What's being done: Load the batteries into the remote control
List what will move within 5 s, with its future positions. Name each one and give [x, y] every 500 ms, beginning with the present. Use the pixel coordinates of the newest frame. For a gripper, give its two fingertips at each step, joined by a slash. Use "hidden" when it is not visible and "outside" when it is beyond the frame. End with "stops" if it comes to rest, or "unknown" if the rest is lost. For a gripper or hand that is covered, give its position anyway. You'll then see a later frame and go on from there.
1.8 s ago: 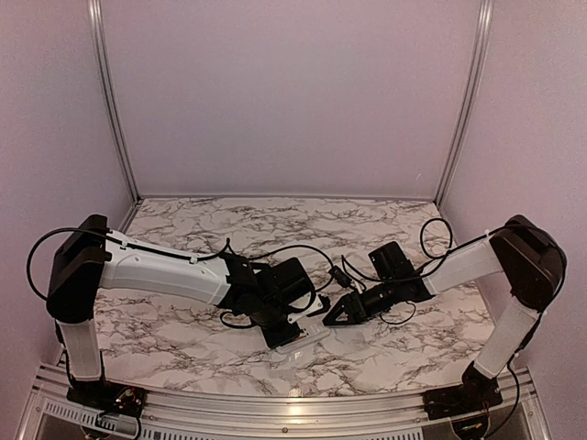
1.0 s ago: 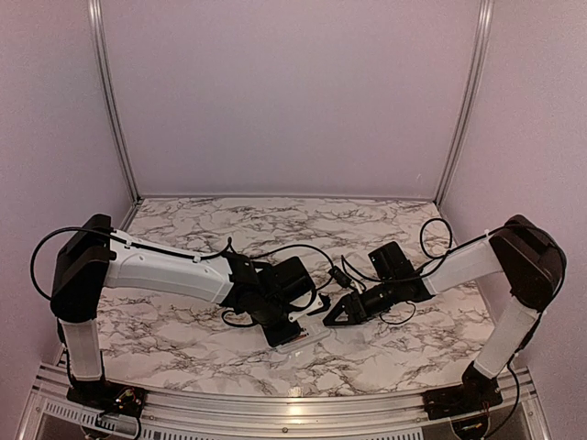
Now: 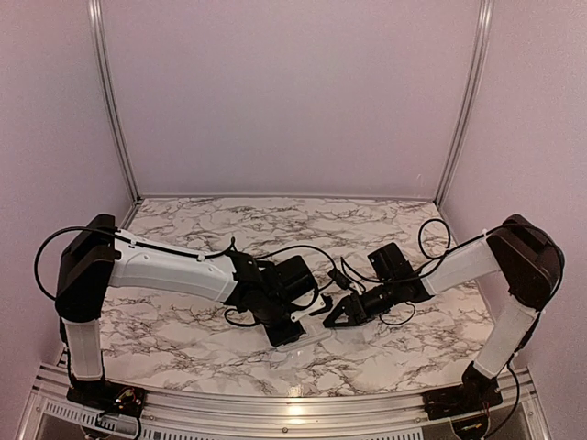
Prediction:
left gripper: [289, 344]/[284, 336] [290, 345]/[285, 336] [290, 337]/[287, 331] [263, 319]/[267, 310] [260, 310]/[264, 302] [265, 311]/[269, 303] [274, 327]/[277, 319] [280, 343]/[283, 335] [282, 342]/[285, 334] [280, 344]/[284, 335] [278, 346]/[282, 336]
right gripper: [325, 326]/[323, 323] [325, 326]/[323, 323] [321, 321]/[320, 317] [309, 310]/[307, 306] [289, 329]/[287, 325] [284, 339]/[283, 335] stops

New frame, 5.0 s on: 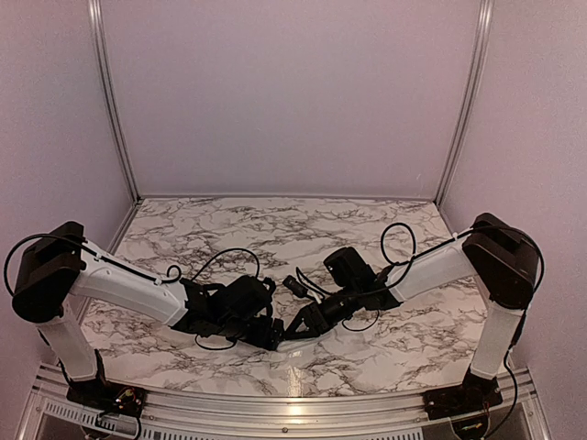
white remote control: [303, 336] [303, 336] [303, 336] [303, 336] [303, 336] [303, 336] [307, 279] [295, 260] [288, 257] [284, 258] [289, 260]
left gripper: [278, 346]/[283, 336] [277, 346]/[282, 337] [270, 346]/[274, 336] [277, 333]/[279, 324] [290, 345]/[285, 333] [295, 349]/[287, 336] [303, 301]/[292, 281] [294, 289]/[284, 267] [290, 284]/[279, 260] [282, 281]/[270, 258] [251, 256]/[233, 235]
right gripper: [285, 340]/[283, 336] [285, 340]/[283, 336] [286, 340]/[284, 336] [310, 306]/[312, 299] [348, 270]/[361, 259] [363, 260]/[381, 247] [349, 268]/[355, 250] [329, 265]/[318, 236] [298, 268]/[296, 240] [283, 261]/[278, 241] [284, 259]/[290, 245]

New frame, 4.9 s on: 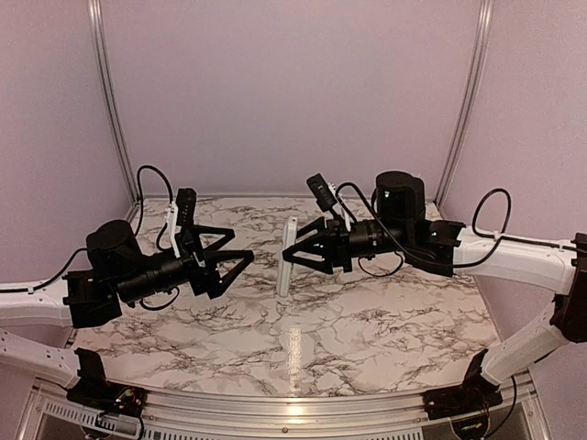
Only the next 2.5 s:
white remote control: [287, 257] [301, 290] [304, 307] stops
left gripper: [253, 255]/[234, 233] [232, 265]/[229, 252] [225, 277]/[228, 268] [225, 273]/[227, 266] [230, 243]/[232, 235] [226, 228]/[227, 223]
right gripper: [283, 255]/[288, 240] [292, 289]/[302, 280] [293, 307]/[306, 300] [294, 298]/[303, 291] [303, 268]/[303, 263] [340, 247]/[338, 243]

